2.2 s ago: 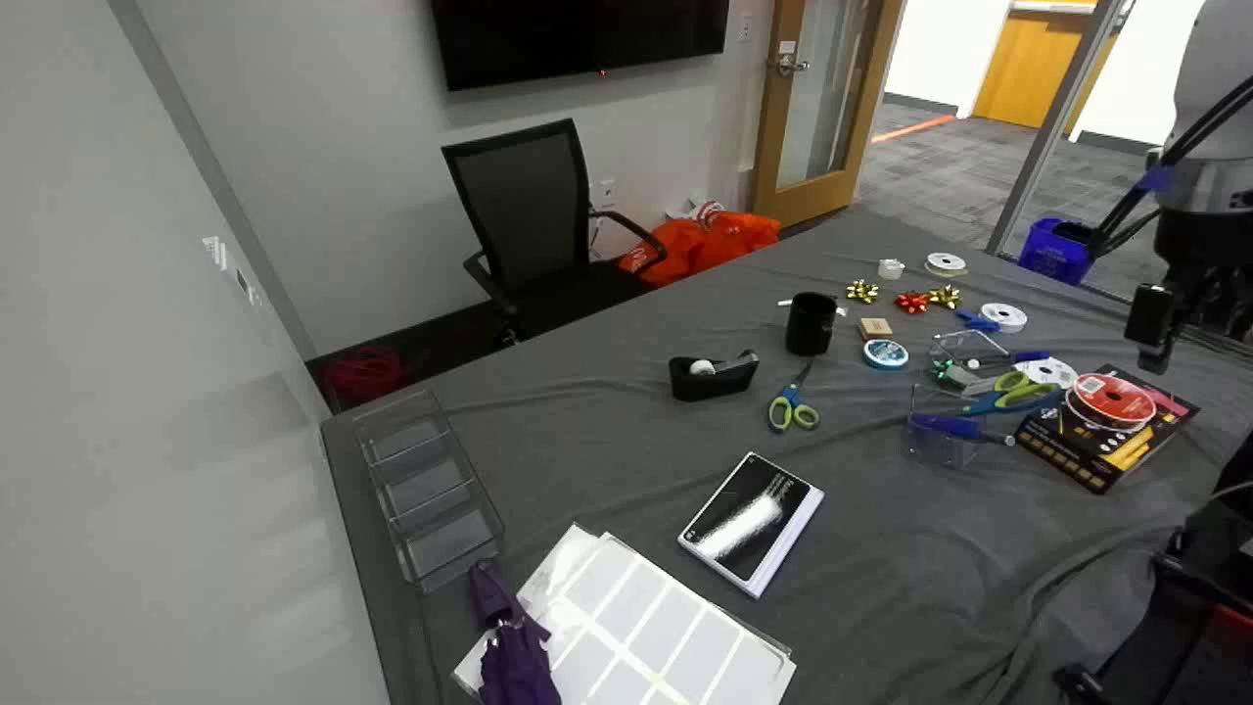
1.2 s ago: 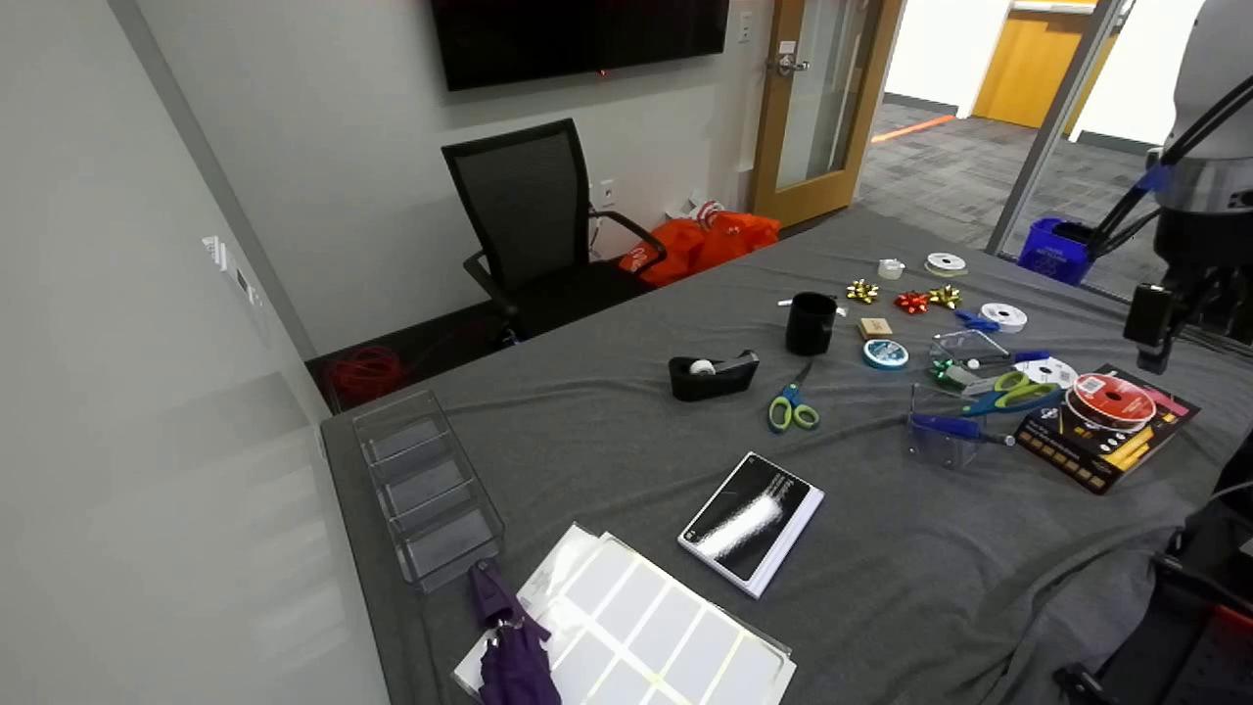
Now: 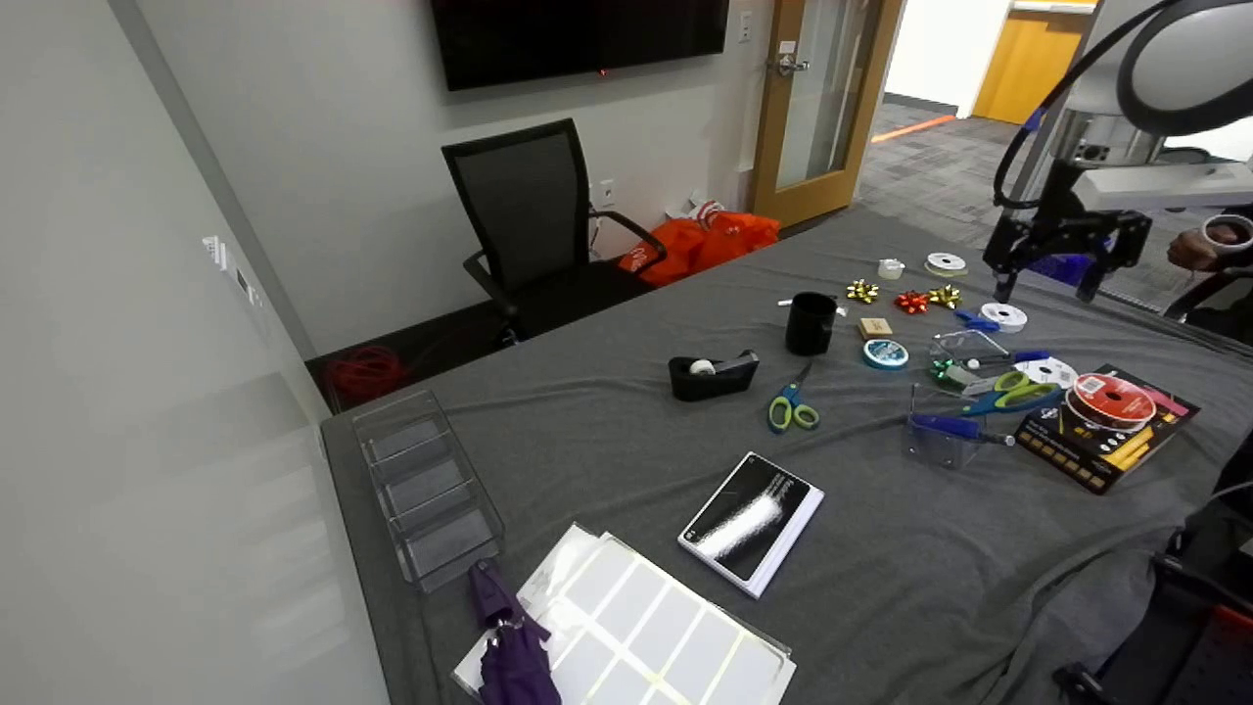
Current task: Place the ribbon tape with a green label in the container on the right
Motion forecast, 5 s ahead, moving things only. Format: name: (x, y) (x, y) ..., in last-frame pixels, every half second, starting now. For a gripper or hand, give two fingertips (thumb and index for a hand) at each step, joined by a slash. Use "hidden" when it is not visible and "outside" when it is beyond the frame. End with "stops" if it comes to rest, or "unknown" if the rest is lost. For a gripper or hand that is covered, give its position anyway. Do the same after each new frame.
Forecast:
human hand: (1216, 235)/(1204, 260) outside outside outside (1221, 193)/(1226, 213) (1195, 219)/(1198, 239) (1194, 241)/(1197, 261) (1208, 251)/(1214, 271) (1208, 262)/(1215, 281) (1210, 270)/(1219, 289) (1221, 269)/(1233, 290)
gripper: (1079, 295)/(1004, 297) (1034, 253)/(969, 258) (1025, 242)/(963, 250) (1014, 254)/(957, 258) (982, 280)/(931, 282) (939, 289)/(891, 291) (916, 315)/(872, 317) (904, 332)/(863, 336) (904, 346)/(864, 351) (904, 349)/(864, 355) (922, 344)/(883, 354)

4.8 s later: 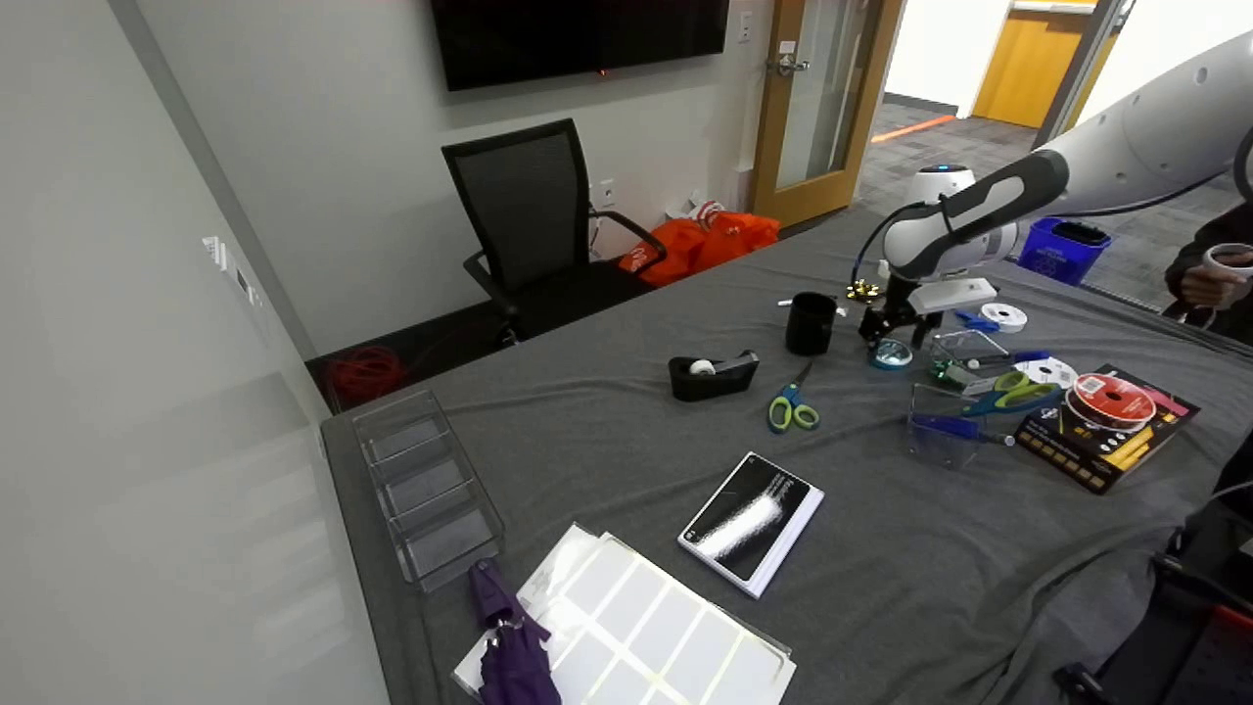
teal ribbon spool: (891, 354) (902, 352) (901, 352) (899, 352) (901, 347) (915, 312) (956, 299) (989, 327) (993, 352) (985, 362) (983, 362)
human hand: (1218, 268)/(1229, 288) (1226, 270)/(1237, 292) (1229, 274)/(1237, 296) (1233, 265)/(1244, 287) (1251, 219)/(1249, 243) outside outside outside outside outside outside
gripper: (913, 347)/(874, 355) (926, 343)/(886, 354) (918, 347)/(879, 355) (912, 351)/(879, 357) (914, 344)/(880, 350) (927, 312)/(890, 314) (967, 298)/(930, 299) (1002, 327)/(963, 329) (1007, 351)/(966, 355) stops

